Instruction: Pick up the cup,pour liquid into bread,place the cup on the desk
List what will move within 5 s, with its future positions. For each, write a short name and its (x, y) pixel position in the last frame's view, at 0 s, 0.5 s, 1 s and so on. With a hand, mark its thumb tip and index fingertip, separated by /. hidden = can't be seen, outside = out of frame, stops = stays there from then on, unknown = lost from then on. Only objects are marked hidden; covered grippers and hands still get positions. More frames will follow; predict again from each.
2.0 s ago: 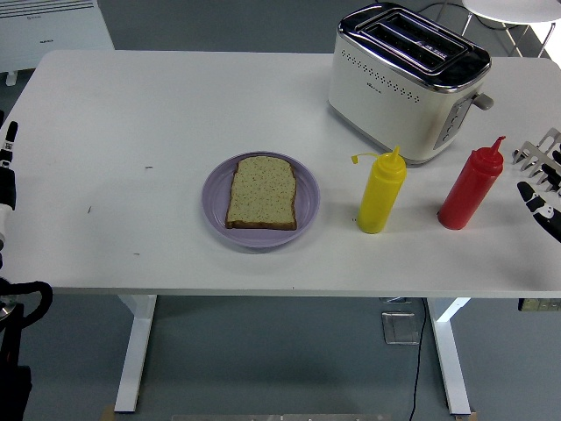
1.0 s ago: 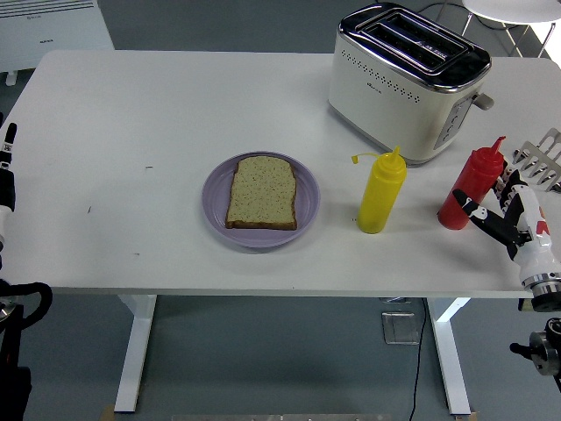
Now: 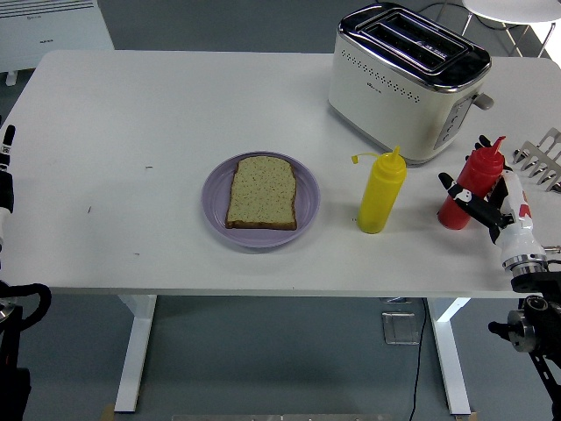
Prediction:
red squeeze bottle: (472, 187) (471, 185) (481, 183) (508, 171) (536, 99) (496, 41) (409, 26) (367, 46) (365, 48) (371, 24) (352, 62)
left robot hand: (11, 126)/(0, 116) (10, 126)/(0, 116) (10, 126)/(0, 116) (9, 126)/(0, 116) (7, 126)/(0, 115) (7, 127)/(0, 116) (5, 127)/(0, 117) stops
right robot hand: (441, 175)/(481, 137) (437, 173)/(471, 139) (459, 169)/(470, 155) (483, 160)/(494, 140) (509, 94)/(515, 77) (462, 53)/(460, 14) (387, 54)/(376, 4) (358, 72)/(334, 23) (359, 71)/(331, 33) (364, 48)/(336, 13) (345, 86)/(316, 45)

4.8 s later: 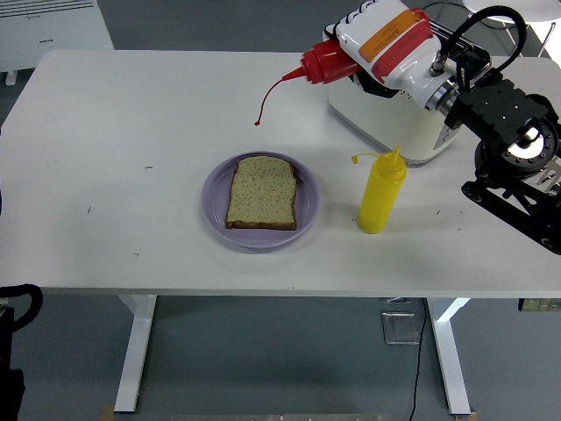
red squeeze bottle: (361, 50) (338, 81) (369, 42) (415, 11) (508, 25) (542, 84) (546, 140) (518, 169) (497, 174) (491, 179) (497, 189)
left robot hand: (0, 127)/(0, 117) (4, 129)/(0, 118) (3, 130)/(0, 119) (2, 130)/(0, 120) (4, 129)/(0, 119) (5, 130)/(0, 119) (9, 130)/(0, 120) (12, 132)/(0, 121) (15, 134)/(2, 123) (12, 133)/(1, 122) (11, 132)/(0, 121)
right robot hand: (352, 74)/(325, 32) (334, 104)/(303, 66) (350, 67)/(334, 29) (383, 30)/(382, 0) (473, 13)/(483, 7) (521, 69)/(525, 46) (525, 126)/(533, 103) (494, 157)/(501, 138) (474, 162)/(479, 145) (469, 170)/(472, 153) (476, 178)/(482, 158)

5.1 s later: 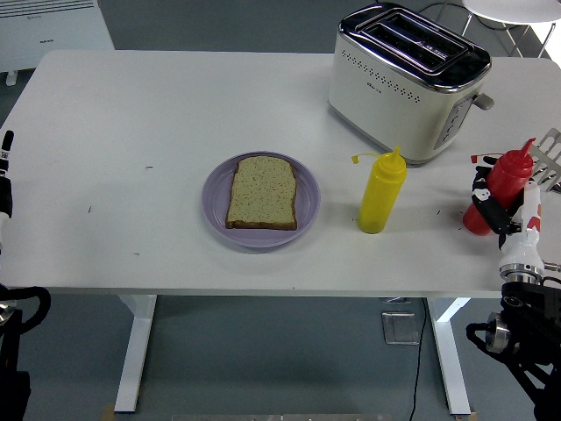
right robot hand: (478, 180)/(485, 159) (470, 182)/(491, 156) (472, 189)/(511, 153) (491, 190)/(543, 155) (523, 169)/(557, 146) outside outside outside outside outside outside

